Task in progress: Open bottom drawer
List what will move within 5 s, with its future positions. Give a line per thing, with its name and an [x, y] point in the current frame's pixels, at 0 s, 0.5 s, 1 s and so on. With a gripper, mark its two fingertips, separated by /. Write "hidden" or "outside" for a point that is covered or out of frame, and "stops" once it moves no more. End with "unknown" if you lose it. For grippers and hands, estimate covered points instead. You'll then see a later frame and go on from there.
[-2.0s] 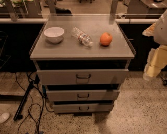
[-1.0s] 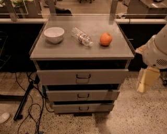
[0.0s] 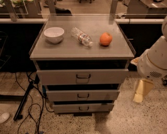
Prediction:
robot gripper: [136, 103]/[131, 62] [128, 111]/[124, 71] [119, 119]/[118, 79] [111, 125]/[112, 88] [103, 128]/[105, 95] [101, 129]/[103, 97] [99, 132]/[101, 100] [94, 132]/[96, 102] [88, 131]/[90, 104] [87, 132]/[89, 105] [83, 133]/[86, 109]

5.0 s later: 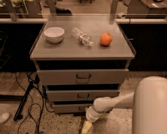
robot gripper: [83, 133]/[86, 109] [83, 133]/[86, 110] [83, 133]/[86, 110] [83, 132]/[87, 109] [82, 130]/[88, 108] [82, 128]/[89, 107] [83, 125]/[89, 104] [82, 123]/[88, 103] [82, 123]/[87, 103] [81, 123]/[87, 103] [80, 123]/[86, 104]

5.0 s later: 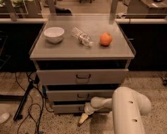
gray drawer with black handle: [83, 108] [83, 109] [83, 113] stops
robot gripper: [80, 123]/[86, 104] [80, 125]/[86, 105] [80, 129]/[87, 108] [80, 129]/[87, 108] [80, 129]/[87, 108] [80, 129]/[87, 108] [79, 128]/[86, 109] [81, 129]/[87, 110] [83, 130]/[88, 111] [83, 130]/[88, 111] [81, 129]/[85, 110]

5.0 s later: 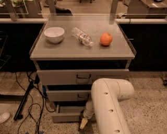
gray drawer with black handle: [84, 114] [84, 114] [84, 114] [84, 115] [84, 117] stops
robot gripper: [81, 129]/[85, 110] [82, 130]/[85, 111] [83, 131]/[86, 112] [85, 133]/[87, 115] [88, 133]/[90, 118] [92, 133]/[93, 121] [96, 133]/[95, 123] [94, 133]/[95, 119] [93, 133]/[94, 117] [92, 133]/[93, 117] [91, 133]/[92, 118]

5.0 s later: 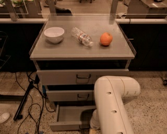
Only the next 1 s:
robot gripper: [91, 133]/[92, 118] [93, 133]/[94, 120] [97, 133]/[96, 122]

